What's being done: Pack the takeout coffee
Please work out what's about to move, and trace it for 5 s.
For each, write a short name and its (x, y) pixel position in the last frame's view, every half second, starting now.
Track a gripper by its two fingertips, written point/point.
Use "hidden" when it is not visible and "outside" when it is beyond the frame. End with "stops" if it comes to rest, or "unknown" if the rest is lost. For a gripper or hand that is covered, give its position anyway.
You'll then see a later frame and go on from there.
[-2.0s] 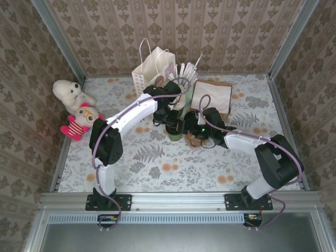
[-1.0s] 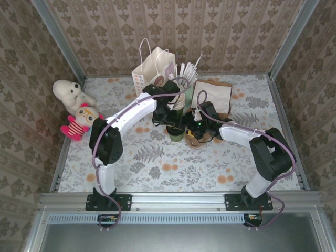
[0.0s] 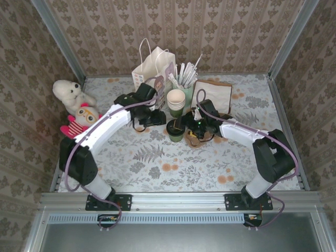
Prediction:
robot's left gripper: (156, 124)/(164, 123) (139, 132)/(156, 126) (141, 135)/(158, 129) (142, 135)/(159, 129) (143, 136)/(160, 129) (144, 129)/(160, 122) (150, 131)/(165, 123) (153, 134)/(167, 126) (152, 133)/(167, 125) (150, 132)/(166, 125) (143, 135)/(159, 128)
robot's right gripper: (175, 127)/(188, 133) (171, 123)/(187, 127) (169, 127)/(187, 127) (170, 130)/(187, 129) (168, 130)/(186, 128) (170, 122)/(188, 124) (169, 124)/(185, 127) (169, 124)/(185, 128) (169, 124)/(185, 128) (169, 122)/(186, 125) (171, 122)/(190, 124)

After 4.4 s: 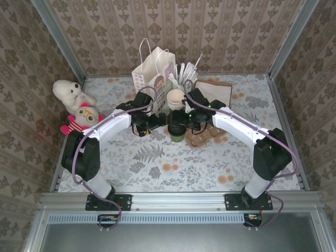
green cup with black lid: (177, 132) (177, 132) (177, 132) (177, 132) (177, 132) (181, 134) (194, 134) (207, 135) (228, 115) (246, 96) (244, 96)
brown pulp cup carrier: (206, 134) (206, 134) (206, 134) (206, 134) (206, 134) (208, 134) (215, 132) (222, 130) (225, 130) stops
robot's left gripper: (151, 132)/(166, 125) (143, 133)/(159, 126) (143, 137)/(160, 131) (144, 137)/(160, 130) (146, 138)/(162, 132) (141, 132)/(158, 125) (140, 129)/(157, 122) (138, 127)/(155, 120) (138, 126)/(155, 118) (136, 122)/(153, 115) (133, 126)/(149, 118)
robot's right gripper: (169, 123)/(185, 127) (173, 122)/(192, 125) (170, 125)/(188, 126) (170, 129)/(187, 129) (170, 129)/(185, 129) (174, 133)/(187, 132) (198, 148)/(212, 148) (210, 144)/(224, 146) (214, 108)/(228, 111) (247, 89)/(260, 95) (241, 88)/(253, 95)

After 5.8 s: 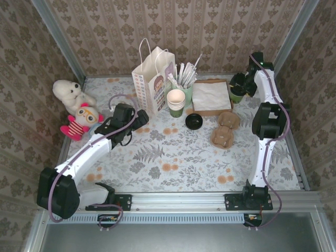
white printed paper bag: (154, 80) (154, 80) (154, 80) (154, 80) (154, 80) (154, 80) (143, 94) (136, 113) (155, 120) (169, 124) (163, 122)
robot's left gripper: (127, 125)/(143, 116) (125, 125)/(141, 116) (122, 121)/(138, 111) (127, 92)/(141, 78) (135, 88)/(146, 74) (139, 81)/(141, 78) (126, 90)/(126, 90) (118, 113)/(118, 113) (131, 119)/(131, 119) (143, 118)/(150, 115) (132, 115)/(149, 109)
robot's right gripper: (232, 86)/(244, 94) (232, 85)/(246, 94) (233, 82)/(249, 91) (225, 93)/(243, 100) (232, 101)/(250, 109) (237, 106)/(255, 114) (235, 108)/(253, 117) (229, 113)/(246, 122) (221, 117)/(237, 125) (205, 129)/(222, 135) (192, 131)/(207, 138)

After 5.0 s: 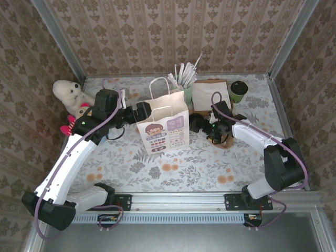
brown pulp cup carrier: (225, 130) (225, 130) (222, 131) (222, 131) (223, 132) (223, 145) (224, 149) (223, 150) (222, 149) (221, 146) (221, 146)
robot's right gripper: (192, 130)/(206, 138) (204, 128)/(220, 136) (194, 129)/(207, 138) (213, 120)/(230, 123) (210, 127)/(226, 130) (211, 137)/(227, 142) (215, 146)/(230, 148) (216, 150)/(229, 151) (214, 142)/(227, 148) (213, 142)/(227, 142) (214, 146)/(227, 144)

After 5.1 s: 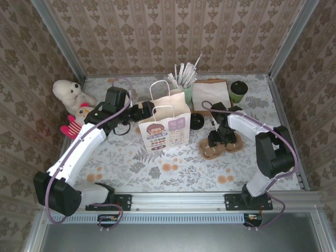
white printed paper bag: (164, 123) (164, 123) (164, 123) (164, 123) (166, 124) (173, 128) (176, 127) (180, 129) (182, 130) stops
brown pulp cup carrier: (221, 146) (221, 146) (221, 135) (218, 104) (202, 88) (188, 90) (188, 105) (187, 113) (186, 117) (186, 121) (185, 124)
robot's left gripper: (138, 116)/(153, 110) (132, 113)/(148, 107) (129, 97)/(147, 96) (154, 84)/(165, 91) (166, 85)/(167, 86) (179, 86)/(181, 86) (177, 87)/(178, 87) (178, 87)/(180, 88) (180, 86)/(180, 86) (178, 81)/(178, 81) (180, 78)/(180, 78)
robot's right gripper: (214, 146)/(226, 144) (215, 149)/(225, 147) (218, 139)/(226, 138) (216, 101)/(224, 102) (192, 84)/(198, 87) (181, 87)/(186, 90) (182, 107)/(187, 110) (181, 115)/(188, 116) (181, 121)/(190, 121) (183, 126)/(192, 124) (184, 130)/(192, 128)

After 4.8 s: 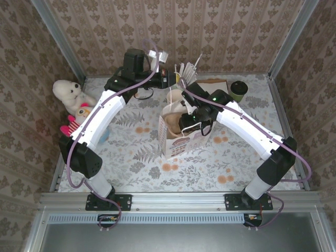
brown pulp cup carrier: (185, 123) (184, 125) (183, 125) (183, 125) (183, 125) (184, 124) (184, 124) (184, 124) (184, 125) (185, 128) (186, 131)
robot's left gripper: (178, 78)/(179, 78) (182, 80)/(183, 80) (165, 85)/(173, 89) (173, 114)/(177, 130) (185, 127)/(187, 133) (186, 139)/(186, 140) (187, 143)/(187, 143) (190, 142)/(190, 142) (187, 133)/(186, 138) (156, 96)/(168, 108) (171, 91)/(176, 93)

